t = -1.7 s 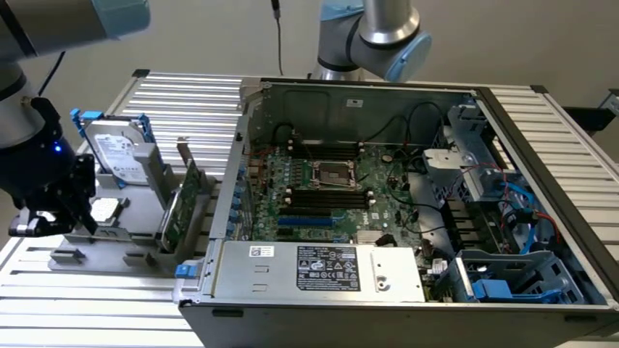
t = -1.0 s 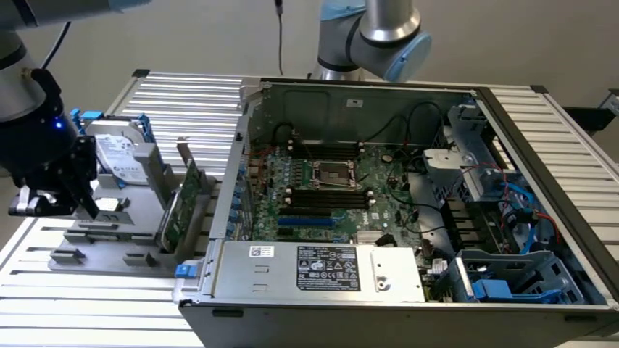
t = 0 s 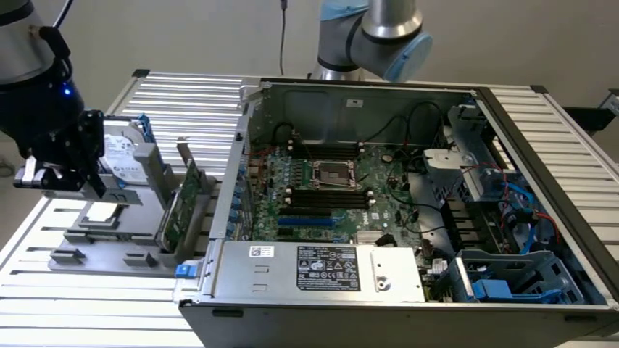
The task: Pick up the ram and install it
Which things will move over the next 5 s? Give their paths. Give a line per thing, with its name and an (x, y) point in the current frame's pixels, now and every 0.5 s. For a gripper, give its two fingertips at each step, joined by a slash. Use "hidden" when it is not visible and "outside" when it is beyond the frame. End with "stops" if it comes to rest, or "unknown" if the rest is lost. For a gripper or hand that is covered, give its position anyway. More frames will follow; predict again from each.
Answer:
green RAM stick: (93, 194) (95, 184) (97, 174) (101, 167) (108, 162) (120, 159) (132, 156) (143, 152) (155, 148) (166, 143) (177, 138)
gripper: (96, 193)/(95, 196) (100, 182)/(99, 185) (104, 173)/(102, 175) (108, 165)/(106, 167) (117, 161)/(116, 164) (130, 159)/(129, 161) (143, 155)/(141, 157) (154, 150)/(153, 152) (165, 145)/(164, 148) (176, 141)/(175, 143) (187, 137)/(186, 139)

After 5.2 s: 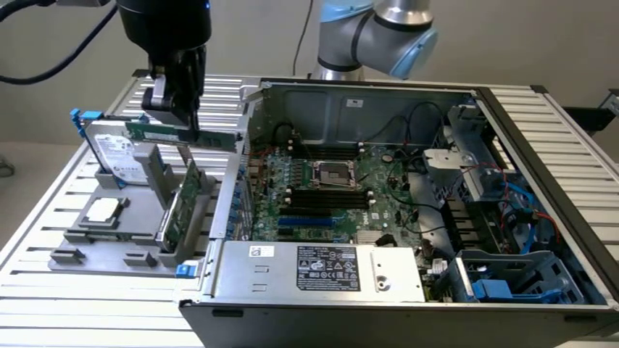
green RAM stick: (182, 136) (193, 133) (205, 131) (220, 130) (236, 129) (251, 128) (266, 127) (284, 125) (298, 122) (309, 121) (315, 121)
gripper: (192, 135)/(191, 137) (203, 132)/(202, 134) (214, 129)/(213, 131) (226, 127)/(225, 129) (241, 126)/(240, 128) (258, 125)/(258, 127) (276, 125)/(275, 127) (294, 123)/(293, 125) (308, 121)/(308, 122) (317, 119)/(317, 121) (323, 120)/(323, 121)

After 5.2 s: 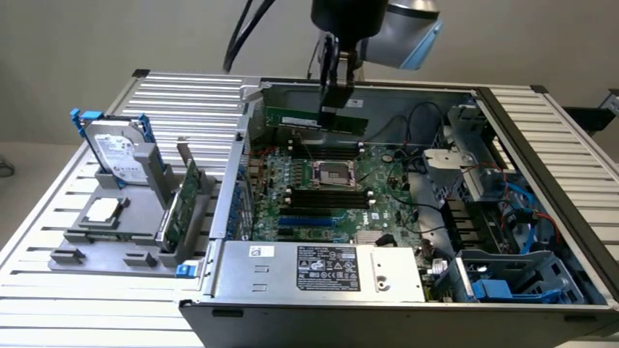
green RAM stick: (316, 122) (321, 123) (325, 124) (331, 125) (339, 127) (345, 128) (347, 130) (347, 133) stops
gripper: (325, 120)/(325, 122) (330, 121)/(330, 123) (333, 123)/(333, 124) (338, 124)/(339, 125) (345, 124)/(346, 126) (352, 126)/(352, 128) (353, 128)/(354, 129) stops

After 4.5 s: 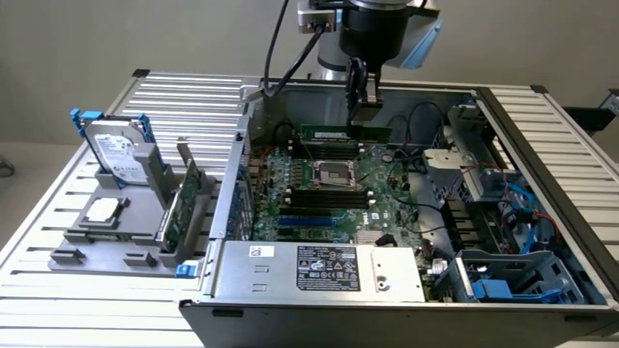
green RAM stick: (346, 133) (345, 136) (343, 138) (341, 141) (339, 144) (335, 150) (335, 152) (335, 154) (336, 158) (336, 162) (336, 166)
gripper: (352, 132)/(353, 133) (352, 132)/(353, 134) (352, 132)/(353, 134) (349, 136)/(350, 138) (346, 143)/(346, 145) (341, 148)/(342, 149) (340, 150)/(340, 152) (342, 152)/(342, 154) (344, 156)/(344, 157) (343, 160)/(344, 161) (342, 164)/(342, 165)

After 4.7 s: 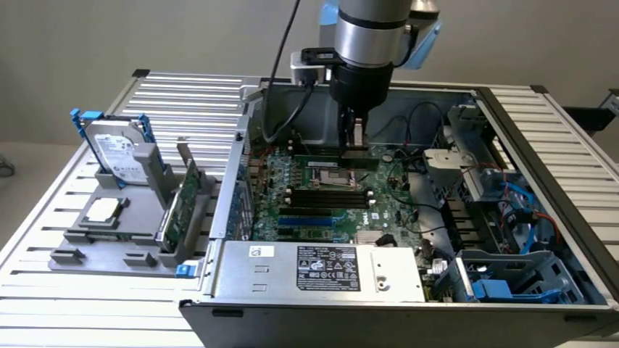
green RAM stick: (337, 163) (336, 167) (335, 171) (334, 175) (334, 178) (333, 179) (333, 180) (333, 180) (332, 181) stops
gripper: (343, 161)/(343, 163) (342, 165)/(342, 167) (341, 169)/(341, 171) (340, 173)/(340, 174) (339, 176)/(339, 177) (338, 177)/(338, 179) (338, 177)/(338, 179) (338, 177)/(338, 179) (338, 178)/(338, 180) (337, 181)/(337, 182) (337, 183)/(337, 185)

